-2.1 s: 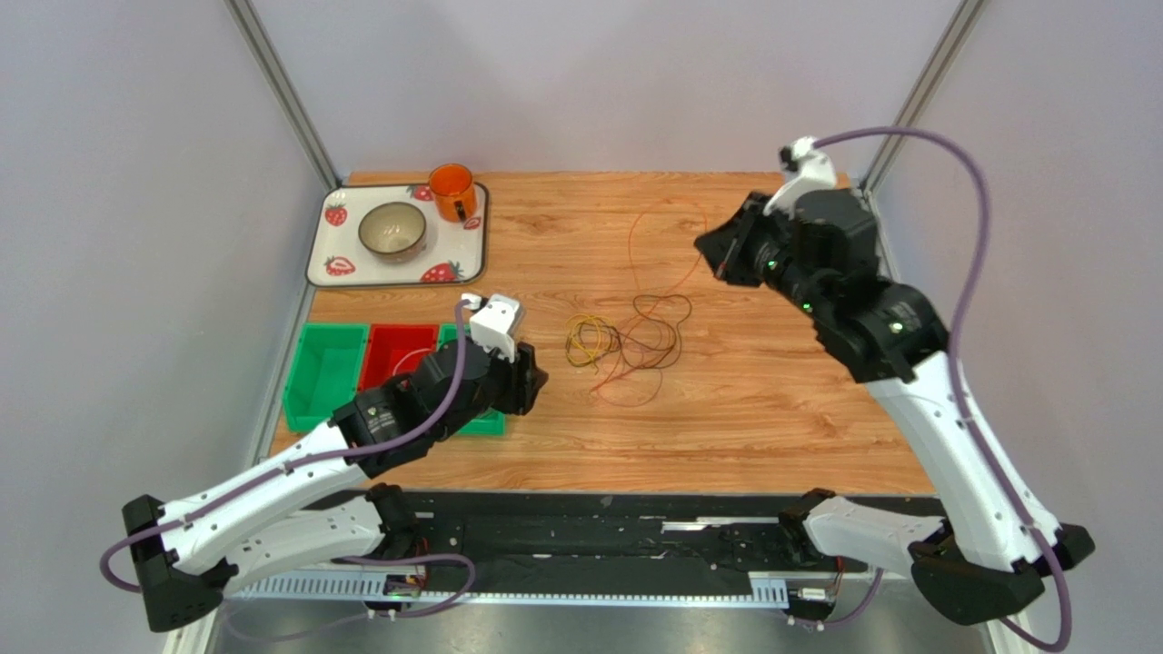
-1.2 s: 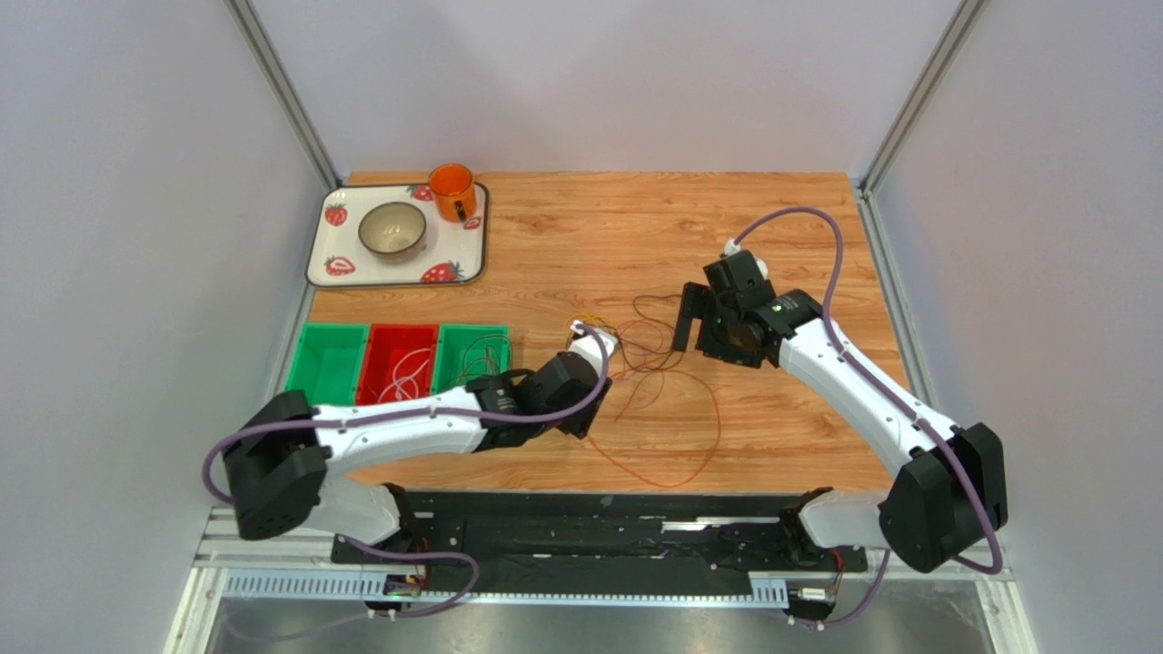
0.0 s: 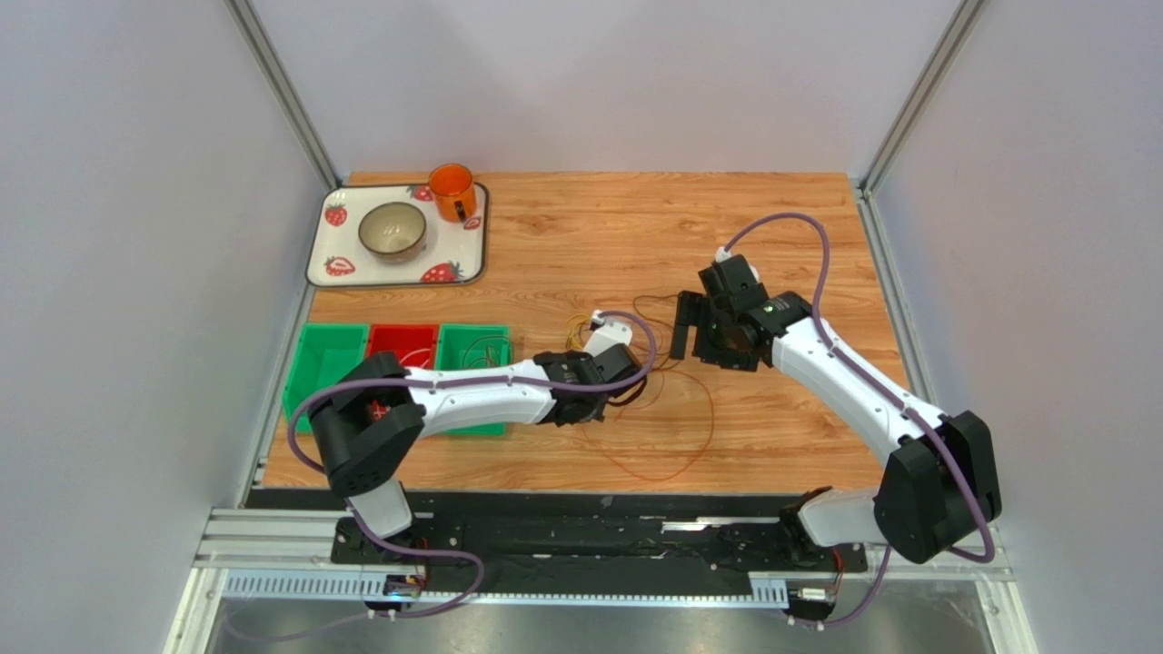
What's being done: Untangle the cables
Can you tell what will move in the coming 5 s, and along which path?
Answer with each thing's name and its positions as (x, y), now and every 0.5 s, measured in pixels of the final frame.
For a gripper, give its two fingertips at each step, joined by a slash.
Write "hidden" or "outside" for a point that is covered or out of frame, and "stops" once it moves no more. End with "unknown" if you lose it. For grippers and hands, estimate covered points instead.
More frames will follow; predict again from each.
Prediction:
orange cable: (651, 414) (626, 362) (551, 314) (425, 295) (257, 253) (327, 274) (363, 295) (357, 313) (364, 328) (374, 336) (388, 339)
robot's left gripper: (584, 398)/(584, 398) (581, 276)/(581, 276) (508, 190)/(508, 190) (337, 153)/(337, 153) (140, 160)/(140, 160) (198, 142)/(198, 142) (228, 147)/(228, 147) (243, 170)/(243, 170) (291, 238)/(291, 238) (327, 271)/(327, 271) (343, 311)/(343, 311)

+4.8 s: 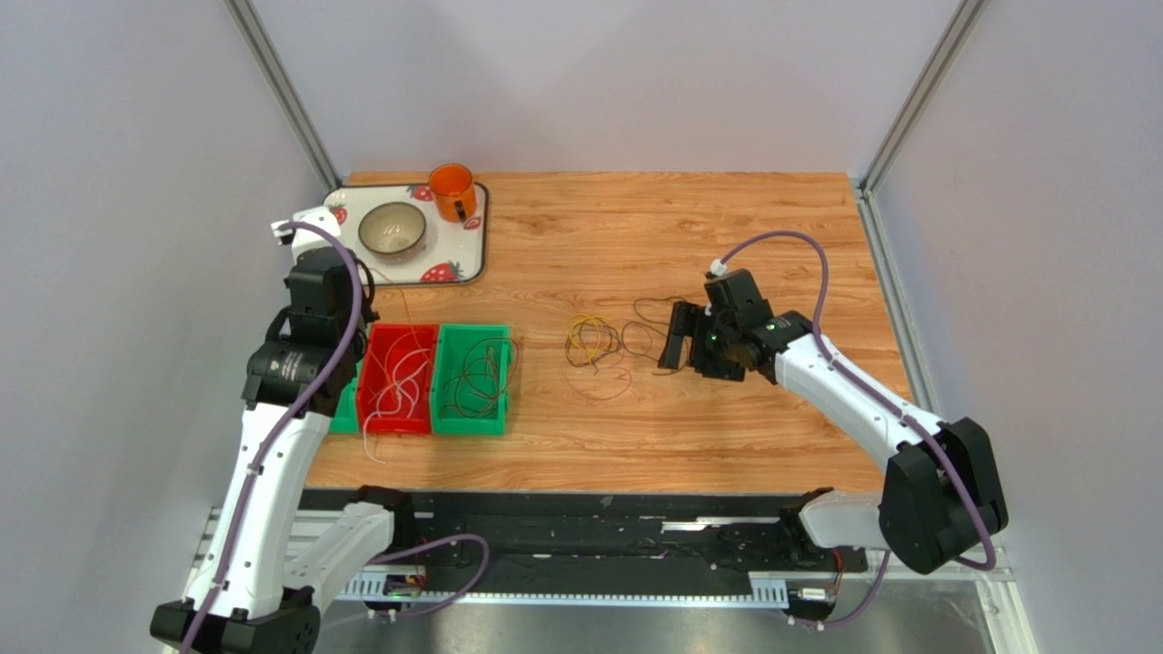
orange cable: (385, 332) (392, 347) (396, 362) (395, 371) stops
robot's left gripper: (340, 295)/(340, 295) (349, 316)/(349, 316) (375, 326)/(375, 326) (386, 352)/(386, 352) (386, 366)/(390, 365) (362, 350)/(386, 345) (367, 311)/(418, 305) (481, 313)/(521, 323) (570, 342)/(603, 358) (636, 337)/(659, 367) (649, 352)/(660, 375)
robot's right gripper: (660, 364)/(702, 372) (660, 364)/(701, 372) (660, 370)/(702, 378) (660, 371)/(701, 379) (660, 373)/(701, 381) (661, 372)/(702, 379) (662, 367)/(704, 374) (673, 364)/(716, 372) (692, 359)/(736, 371) (710, 356)/(750, 376) (708, 361)/(747, 380)

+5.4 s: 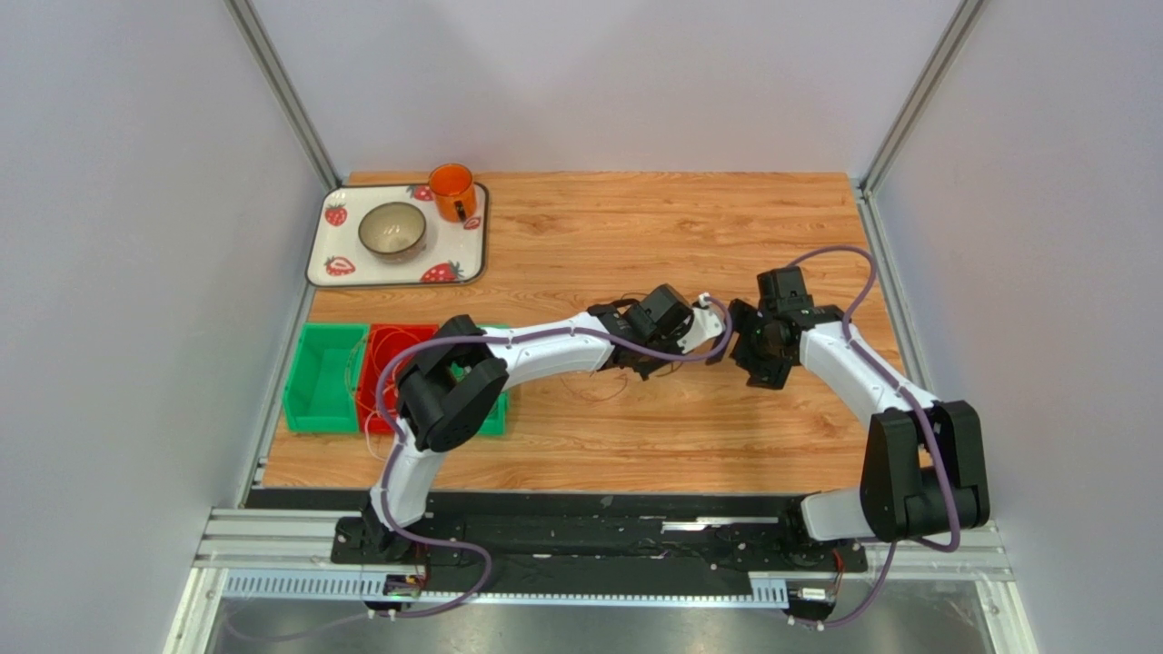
dark brown cable: (660, 338) (655, 319) (533, 196) (367, 292) (323, 338) (327, 364) (333, 372) stops
robot's left gripper: (654, 360)/(654, 360) (653, 308)/(653, 308) (529, 175)/(529, 175) (323, 221)/(323, 221) (239, 271)/(239, 271) (272, 277)/(272, 277) (271, 310)/(271, 310) (299, 338)/(299, 338) (323, 349)/(323, 349) (309, 345)/(338, 303) (330, 293)/(373, 262)
robot's right gripper: (709, 361)/(747, 381) (706, 358)/(744, 377) (708, 350)/(745, 369) (705, 349)/(742, 368) (703, 347)/(740, 366) (702, 350)/(739, 368) (698, 353)/(734, 372) stops

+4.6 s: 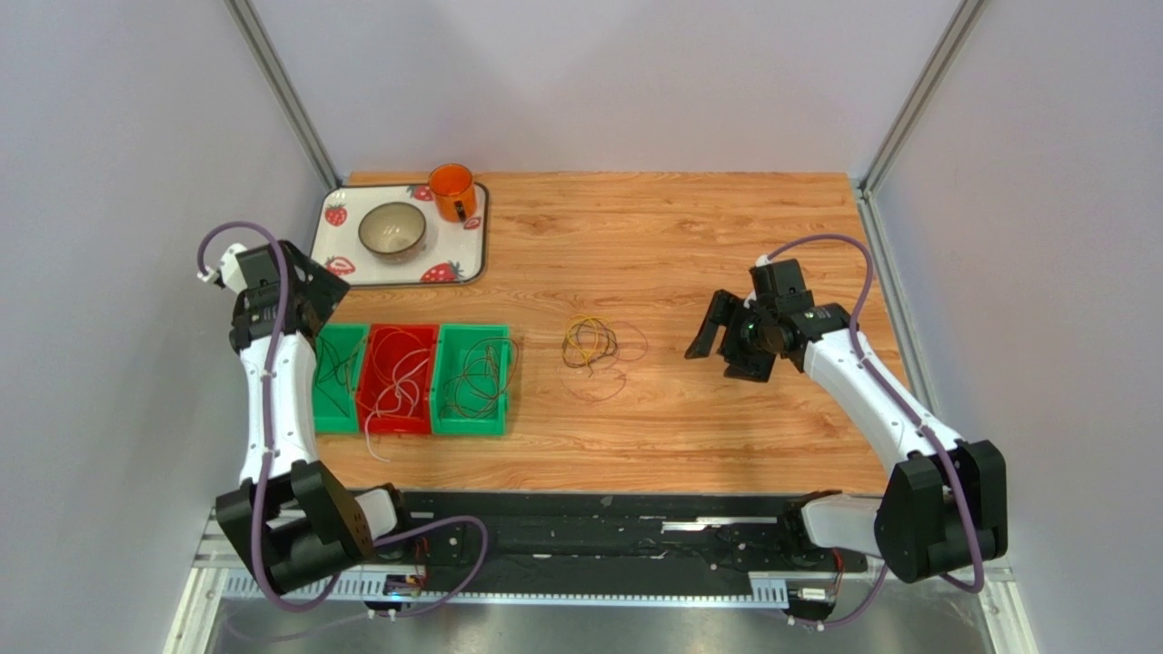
yellow cable: (587, 338) (587, 338) (587, 338) (587, 338) (587, 338) (587, 338) (587, 338) (587, 338) (587, 339) (600, 320) (632, 288)
robot's left gripper: (303, 334)/(333, 292) (352, 285)/(398, 261) (441, 298)/(483, 294) (454, 329)/(494, 328) (416, 334)/(461, 337) (416, 334)/(461, 338) (417, 335)/(461, 339) (417, 335)/(461, 339) (417, 335)/(461, 339) (424, 335)/(467, 340) (523, 337)/(558, 348)
robot's right gripper: (688, 354)/(725, 371) (686, 355)/(722, 371) (621, 350)/(658, 353) (564, 345)/(596, 341) (567, 349)/(592, 346) (557, 328)/(580, 325) (556, 333)/(575, 329) (564, 338)/(576, 335) (573, 337)/(573, 337) (576, 298)/(576, 298) (616, 253)/(616, 253)

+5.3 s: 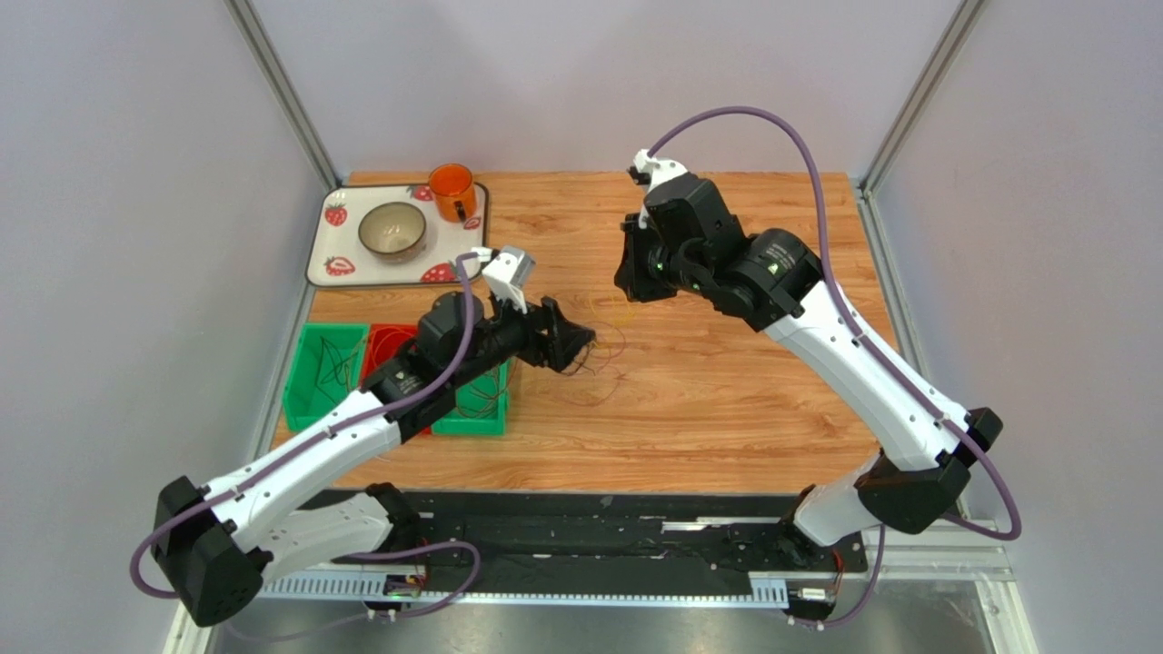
yellow cable: (638, 309) (654, 335) (660, 340) (657, 343) (659, 343) (666, 345) (667, 346) (673, 350) stops
black cable: (571, 349) (571, 349) (570, 349) (572, 343) (600, 302) (587, 320) (571, 345) (571, 345) (571, 345) (563, 347) (541, 351)
thin red cable: (594, 367) (594, 367) (594, 367) (596, 364) (604, 347) (610, 369) (604, 394) stops
robot's left gripper: (560, 318)/(594, 333) (537, 339)/(572, 344) (534, 339)/(559, 343) (547, 343)/(547, 343) (567, 297)/(567, 297) (565, 296)/(565, 296) (542, 308)/(581, 332) (549, 331)/(586, 349) (558, 342)/(588, 354) (569, 346)/(571, 346) (581, 323)/(581, 323)
robot's right gripper: (620, 278)/(620, 278) (645, 301)/(645, 301) (656, 312)/(656, 312) (659, 315)/(659, 315) (661, 315)/(661, 315) (666, 315)/(666, 315) (668, 315)/(668, 315) (675, 315)/(675, 315) stops

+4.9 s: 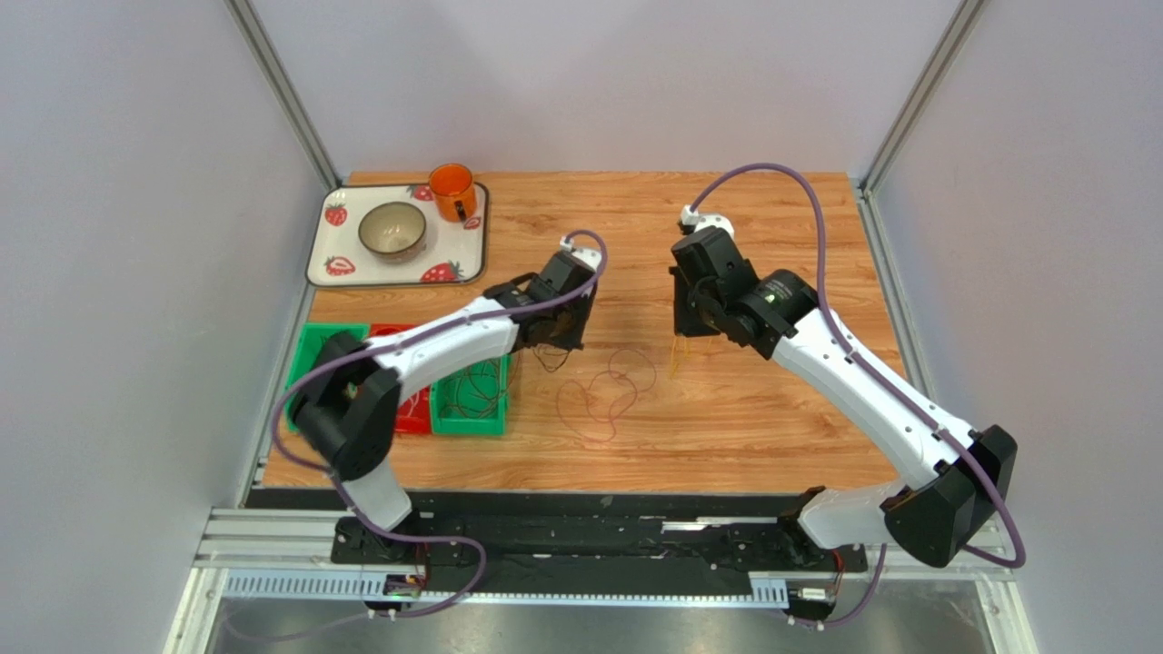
yellow cable: (676, 352) (674, 356) (667, 361) (669, 371) (674, 376) (673, 361) (622, 332) (494, 334) (485, 363) (483, 378) (480, 387)
black cable: (552, 351) (486, 354) (362, 363) (342, 372) (340, 376) (340, 376) (340, 376) hidden hidden hidden hidden
robot's left gripper: (575, 337)/(575, 337) (510, 301)/(510, 301) (352, 339)/(352, 339) (304, 356)/(304, 356) (310, 377)/(318, 363) (316, 340)/(345, 297) (371, 349)/(411, 327) (374, 355)/(415, 340) (345, 369)/(385, 347) stops
robot's right gripper: (682, 318)/(682, 318) (684, 316)/(684, 316) (674, 324)/(674, 324) (666, 341)/(666, 341) (672, 346)/(672, 346) (673, 322)/(673, 322) (621, 284)/(621, 284) (499, 282)/(499, 282) (469, 325)/(469, 325) (472, 359)/(472, 359) (447, 370)/(481, 357)

